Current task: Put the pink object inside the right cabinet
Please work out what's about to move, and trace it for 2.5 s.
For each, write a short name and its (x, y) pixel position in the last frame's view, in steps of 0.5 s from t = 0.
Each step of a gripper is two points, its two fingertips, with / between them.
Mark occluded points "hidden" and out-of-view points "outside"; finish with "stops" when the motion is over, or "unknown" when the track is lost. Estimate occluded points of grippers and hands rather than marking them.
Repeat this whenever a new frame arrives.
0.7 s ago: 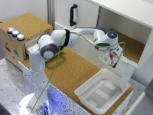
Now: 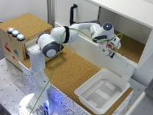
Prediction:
pink block: (110, 46) (111, 45) (111, 45) stops
gripper: (113, 45)/(110, 44) (113, 44)/(110, 43) (114, 45)/(109, 41) (111, 46)/(104, 41) (103, 52)/(96, 46) (91, 56)/(85, 50)

